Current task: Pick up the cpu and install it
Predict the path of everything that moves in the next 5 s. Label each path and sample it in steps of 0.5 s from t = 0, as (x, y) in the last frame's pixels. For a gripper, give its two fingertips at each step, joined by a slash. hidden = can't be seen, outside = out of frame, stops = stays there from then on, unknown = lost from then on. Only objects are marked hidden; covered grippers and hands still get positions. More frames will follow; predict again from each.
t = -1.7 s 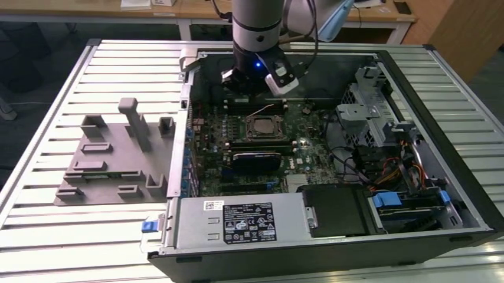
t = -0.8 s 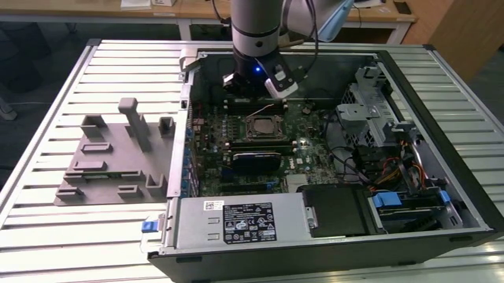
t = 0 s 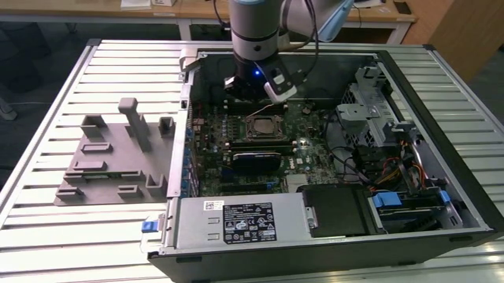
gripper: (255, 110)/(255, 110) (257, 111)/(257, 111) (259, 111)/(259, 111) (260, 112)/(260, 112) (262, 112)/(262, 112) stops

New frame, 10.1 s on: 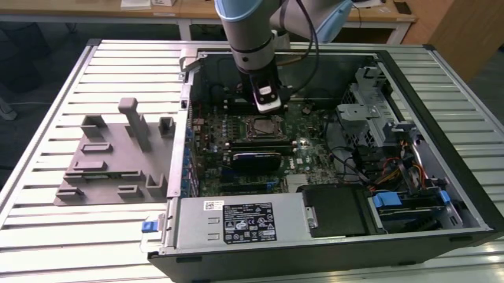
gripper: (268, 116)/(268, 116) (268, 117)/(268, 117) (268, 116)/(268, 116) (268, 114)/(268, 114) (269, 110)/(269, 110) (269, 110)/(269, 110) (269, 110)/(269, 110) (268, 114)/(268, 114) (267, 118)/(267, 118) (266, 123)/(266, 123) (264, 127)/(264, 127)

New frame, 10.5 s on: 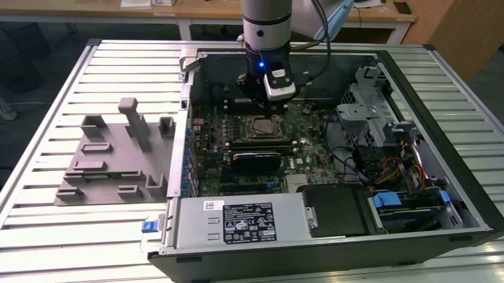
gripper: (268, 118)/(268, 118) (266, 119)/(266, 119) (265, 121)/(265, 121) (266, 126)/(266, 126) (266, 130)/(266, 130) (265, 133)/(264, 133) (264, 134)/(264, 134) (264, 134)/(264, 134) (264, 134)/(263, 134) (263, 135)/(262, 135) (260, 138)/(260, 138)

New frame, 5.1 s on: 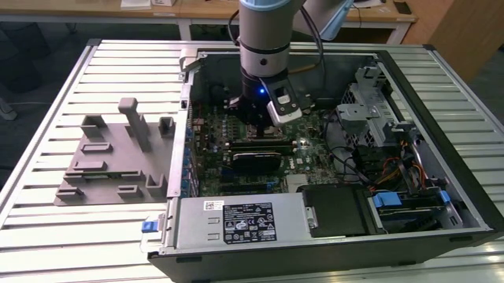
gripper: (259, 138)/(259, 138) (256, 139)/(256, 139) (256, 139)/(256, 139) (255, 141)/(254, 141) (252, 140)/(252, 140) (251, 141)/(251, 141) stops

